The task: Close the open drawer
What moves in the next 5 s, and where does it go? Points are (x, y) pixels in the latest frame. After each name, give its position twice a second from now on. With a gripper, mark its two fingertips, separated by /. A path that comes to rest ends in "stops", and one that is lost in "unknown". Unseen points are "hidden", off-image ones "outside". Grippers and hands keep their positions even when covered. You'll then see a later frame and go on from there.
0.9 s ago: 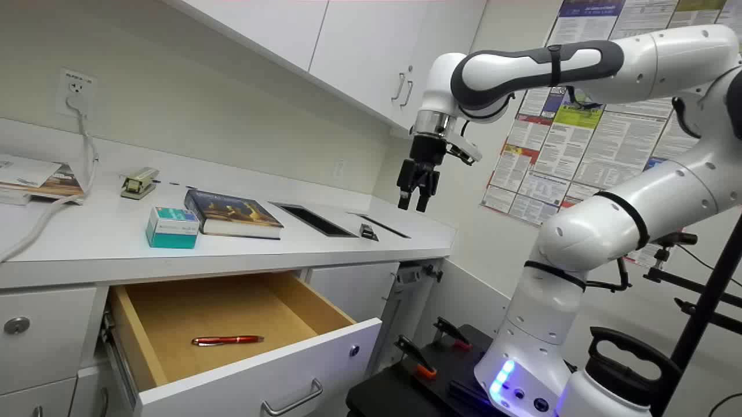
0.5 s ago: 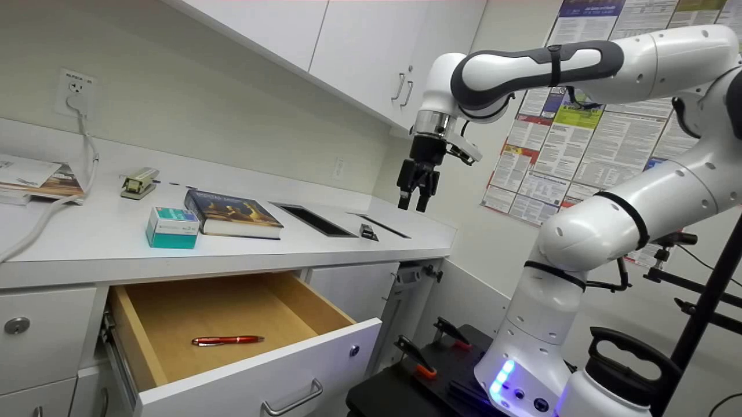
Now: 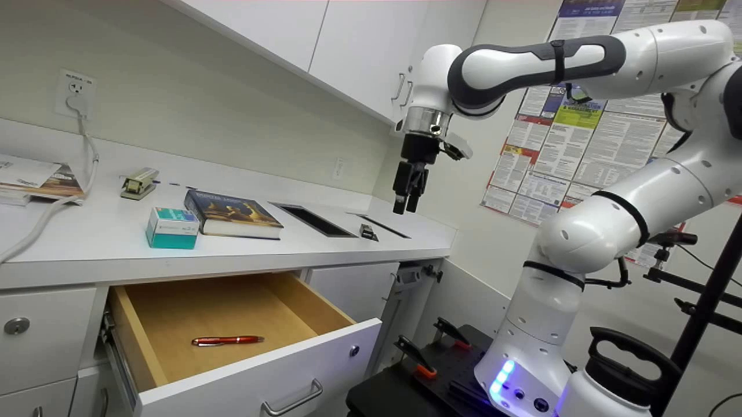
gripper: (408, 211)/(397, 213) (381, 235)/(383, 248) (380, 236)/(383, 249) (357, 247)/(377, 268) (319, 288)/(356, 315) (319, 290)/(360, 317) (320, 339)/(381, 361) (317, 364)/(381, 377) (288, 372)/(352, 370) (287, 401)/(313, 392) (295, 394)/(296, 393)

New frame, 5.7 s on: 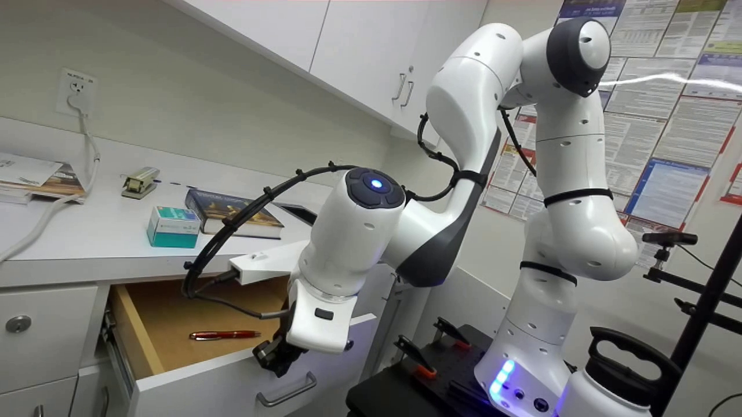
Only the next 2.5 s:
white-fronted wooden drawer: (236, 349) (228, 341) (220, 335) (213, 331) (209, 328) (206, 326)
red pen: (224, 335) (213, 320) (204, 308) (198, 300) hidden hidden
gripper: (277, 371)/(278, 370) (262, 351)/(264, 350) (255, 331)/(257, 331) (251, 317)/(252, 317) (247, 304)/(249, 303) (252, 306)/(253, 305)

